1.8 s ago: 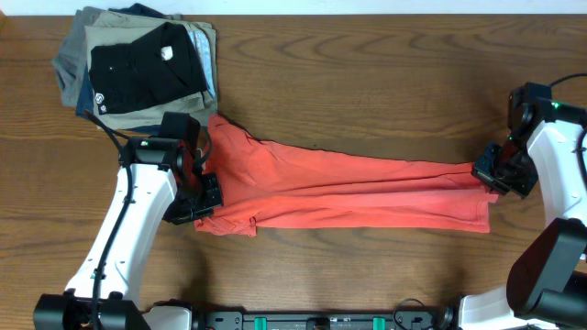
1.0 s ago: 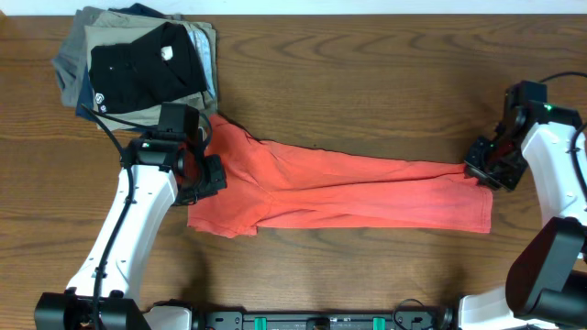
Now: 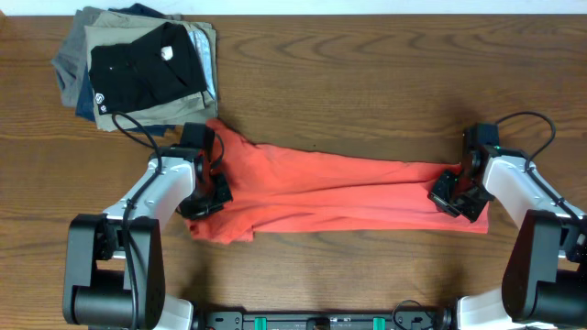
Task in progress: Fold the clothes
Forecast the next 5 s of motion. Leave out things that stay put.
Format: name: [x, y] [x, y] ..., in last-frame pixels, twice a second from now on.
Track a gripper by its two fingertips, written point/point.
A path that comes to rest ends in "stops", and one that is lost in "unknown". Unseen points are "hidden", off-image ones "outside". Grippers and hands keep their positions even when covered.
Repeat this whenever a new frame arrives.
red t-shirt: [323, 193] [314, 200] [314, 200] [314, 200] [314, 200] [322, 200] [336, 200] stops
robot's left gripper: [214, 210]/[215, 210] [188, 223]/[189, 222] [172, 224]/[196, 212] [171, 223]/[198, 210] [171, 223]/[198, 209] stops
robot's right gripper: [440, 209]/[440, 209] [454, 215]/[454, 215] [486, 172]/[520, 205] [473, 183]/[501, 213] [463, 201]/[468, 207] [468, 203]/[468, 203] [497, 191]/[497, 191] [493, 180]/[522, 214] [502, 178]/[533, 213] [490, 181]/[519, 212] [484, 194]/[491, 201]

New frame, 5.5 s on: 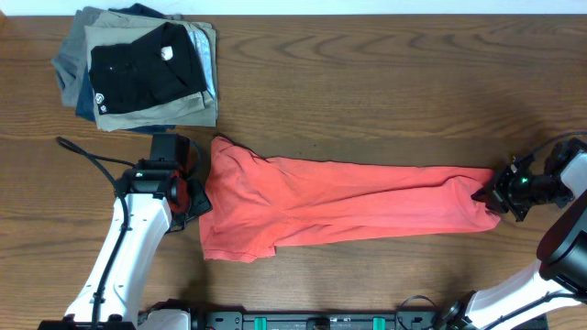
red t-shirt: [335, 201] [345, 204] [342, 205] [328, 204] [319, 204] [314, 204] stops
robot's right gripper: [473, 200]/[473, 200] [500, 203]/[500, 203] [489, 192]/[489, 192] [436, 189]/[436, 189] [395, 198]/[395, 198] [369, 197]/[369, 197] [353, 203]/[361, 204] [385, 181]/[419, 191] [367, 178]/[404, 187] [374, 187]/[374, 187] [356, 180]/[381, 186]

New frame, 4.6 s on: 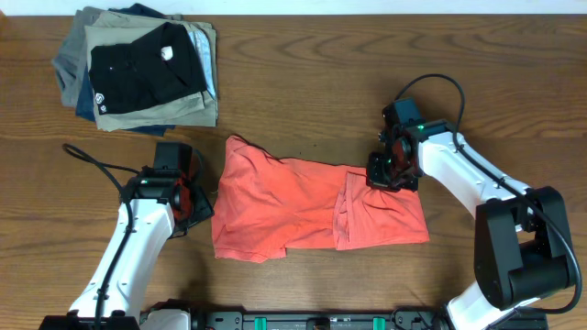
robot's right gripper: [373, 186]/[373, 186] [352, 182]/[386, 190] [347, 176]/[373, 179] [336, 187]/[361, 188] [345, 188]/[349, 188] [345, 188]/[345, 188] [336, 186]/[336, 186] [326, 192]/[329, 192] [350, 178]/[365, 179] [363, 192]/[364, 192] [350, 194]/[364, 196]

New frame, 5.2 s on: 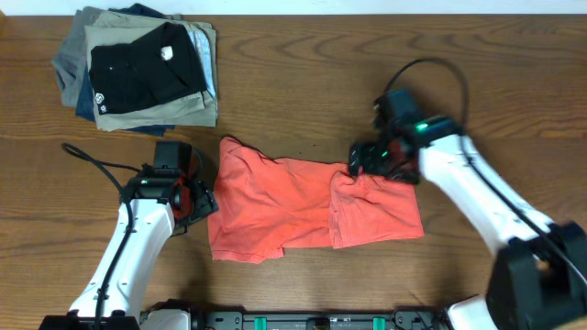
red t-shirt: [308, 204] [308, 204] [308, 204] [308, 204] [308, 204] [302, 205] [295, 207] [284, 201] [282, 197] [307, 202] [308, 205]
robot's left gripper: [170, 221]/[204, 204] [189, 195]/[229, 183] [194, 191]/[231, 180] [205, 208]/[240, 196] [225, 198]/[255, 185] [254, 200]/[256, 199] [226, 206]/[227, 206] [198, 173]/[199, 173] [271, 174]/[272, 174] [315, 188]/[316, 188] [315, 194]/[326, 195]
robot's right gripper: [351, 168]/[392, 175] [459, 151]/[500, 177] [476, 156]/[515, 187] stops

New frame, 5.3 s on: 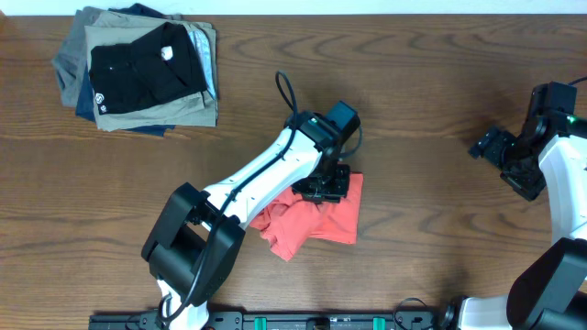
robot's left gripper: [326, 202]/[337, 203] [354, 230]/[366, 232] [328, 223]/[340, 225] [293, 230]/[320, 237] [307, 242]/[339, 255] [313, 242]/[339, 254] [333, 255]/[334, 255] [342, 250]/[343, 250] [360, 264]/[361, 264] [337, 286]/[348, 293] [342, 247]/[353, 253]

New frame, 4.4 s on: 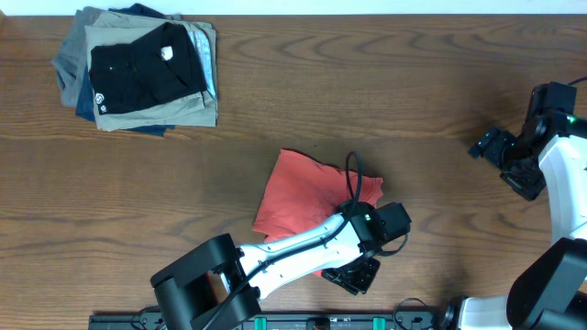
red t-shirt: [317, 214] [317, 214] [317, 214] [322, 211] [329, 209] stops
robot's left gripper: [341, 284]/[352, 290] [345, 263]/[356, 270] [347, 206]/[355, 209] [363, 209]/[370, 212] [368, 198]/[378, 203] [349, 168]/[361, 173] [349, 181]/[360, 186] [316, 190]/[338, 199] [288, 221]/[305, 227] [263, 241]/[276, 244] [267, 232]/[272, 233]

